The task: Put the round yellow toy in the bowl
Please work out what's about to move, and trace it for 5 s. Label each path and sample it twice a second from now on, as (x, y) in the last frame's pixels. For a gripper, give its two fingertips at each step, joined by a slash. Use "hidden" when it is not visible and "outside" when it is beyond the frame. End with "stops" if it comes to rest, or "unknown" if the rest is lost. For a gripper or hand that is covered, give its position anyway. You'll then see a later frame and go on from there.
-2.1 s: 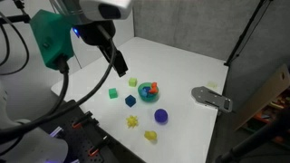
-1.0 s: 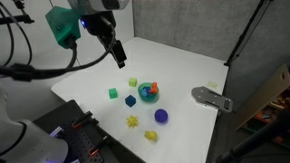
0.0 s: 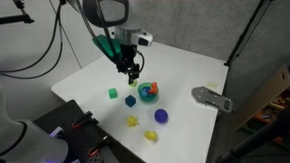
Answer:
spiky yellow ball toy: (132, 121) (132, 121) (132, 121) (132, 121) (132, 121) (132, 121) hidden hidden hidden hidden (137, 82)
gripper: (130, 84)/(120, 73) (132, 96)/(120, 86) (133, 97)/(121, 87) (135, 107)/(123, 97) (135, 118)/(124, 109) (136, 126)/(126, 116) (135, 126)/(126, 116) (135, 124)/(128, 117) (134, 117)/(129, 112) (133, 96)/(129, 92) (138, 83)/(134, 78)

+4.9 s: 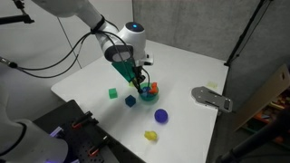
spiky yellow ball toy: (135, 82) (144, 81) (147, 84) stops
gripper: (137, 83)/(133, 79) (146, 82)/(142, 78) (148, 87)/(144, 82) (148, 85)/(144, 81) (146, 86)/(143, 82) (147, 89)/(142, 84) (149, 85)/(141, 77) (147, 76)/(139, 68) (149, 74)/(139, 66) (143, 67)/(130, 60) (129, 53)/(115, 47)

